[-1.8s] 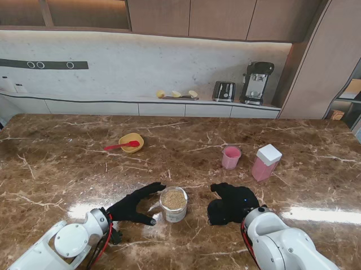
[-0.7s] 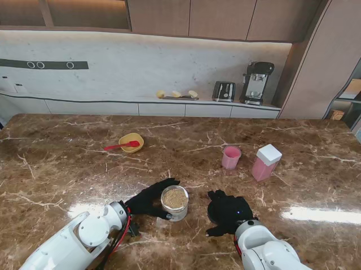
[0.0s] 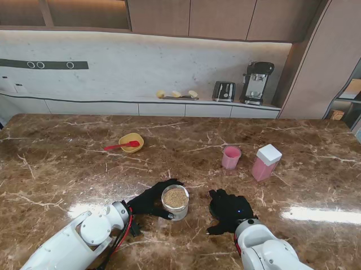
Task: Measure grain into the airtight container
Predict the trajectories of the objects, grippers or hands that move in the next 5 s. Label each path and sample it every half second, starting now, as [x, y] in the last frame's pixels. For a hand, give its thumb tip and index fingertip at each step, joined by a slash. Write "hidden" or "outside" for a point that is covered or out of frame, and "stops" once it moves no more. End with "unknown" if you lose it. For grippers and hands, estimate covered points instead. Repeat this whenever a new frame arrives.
round black lid: [222, 210] [221, 211] [221, 212] [220, 213] [220, 213] [219, 213] [218, 212] [217, 214] [216, 216] stops
right hand: [208, 232]/[211, 195] [210, 233]/[211, 196] [211, 234]/[212, 197] [213, 233]/[212, 198] [215, 231]/[211, 198] [216, 229]/[210, 198] [217, 228]/[209, 198] [215, 229]/[208, 199] [213, 231]/[207, 201] [213, 232]/[205, 201] [212, 232]/[203, 201]

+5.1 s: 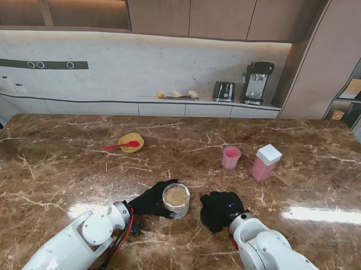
round black lid: [213, 216] [213, 216] [213, 216] [214, 216] [214, 215] [214, 214] [213, 212] [211, 205] [189, 195] [181, 192] [178, 193]
right hand: [212, 232]/[202, 201] [212, 231]/[203, 201] [211, 231]/[203, 201] [212, 231]/[204, 201] [212, 230]/[204, 200] [212, 229]/[204, 199] [211, 227]/[204, 198] [209, 220]/[202, 189] [190, 209]/[179, 179] [182, 207]/[170, 178] [179, 207]/[165, 179]

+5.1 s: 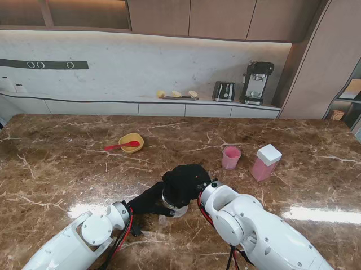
robot's right hand: [177, 191] [174, 191] [172, 191] [172, 191] [172, 192] [171, 193] [171, 192] [172, 192] [171, 193] [167, 187] [171, 188]

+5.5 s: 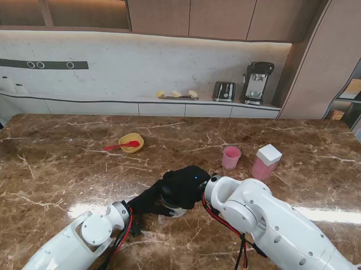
right hand: [186, 208]/[165, 179] [177, 207]/[163, 176] [168, 205]/[160, 173] [185, 208]/[163, 176] [182, 208]/[166, 182] [168, 207]/[160, 176] [181, 212]/[166, 176] [184, 208]/[168, 180] [172, 206]/[162, 179] [165, 206]/[158, 175] [182, 206]/[163, 174]

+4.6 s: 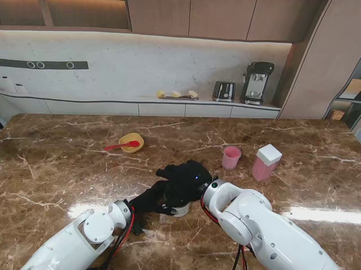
right hand: [164, 206]/[157, 174] [186, 206]/[164, 174] [184, 208]/[169, 181] [165, 205]/[161, 178] [180, 208]/[165, 176] [190, 207]/[168, 176] [186, 206]/[169, 179] [169, 208]/[164, 178] [174, 207]/[162, 176] [195, 206]/[171, 179] [186, 207]/[170, 181]

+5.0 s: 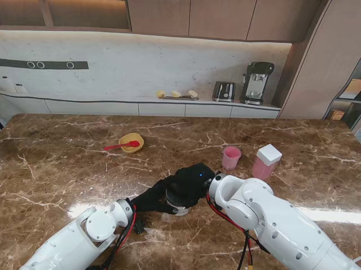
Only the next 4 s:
left hand: [176, 211]/[180, 182] [176, 211]/[180, 182] [176, 212]/[180, 181] [172, 211]/[176, 179] [163, 207]/[166, 173] [155, 202]/[157, 168] [156, 193]/[160, 161] [157, 188]/[162, 161] [156, 184]/[161, 157]
right hand: [186, 207]/[170, 181] [171, 209]/[168, 180] [164, 207]/[164, 178] [166, 203]/[164, 173] [176, 196]/[177, 168] [187, 190]/[190, 163] [198, 189]/[198, 165] [206, 184]/[203, 164] [205, 184]/[199, 163]

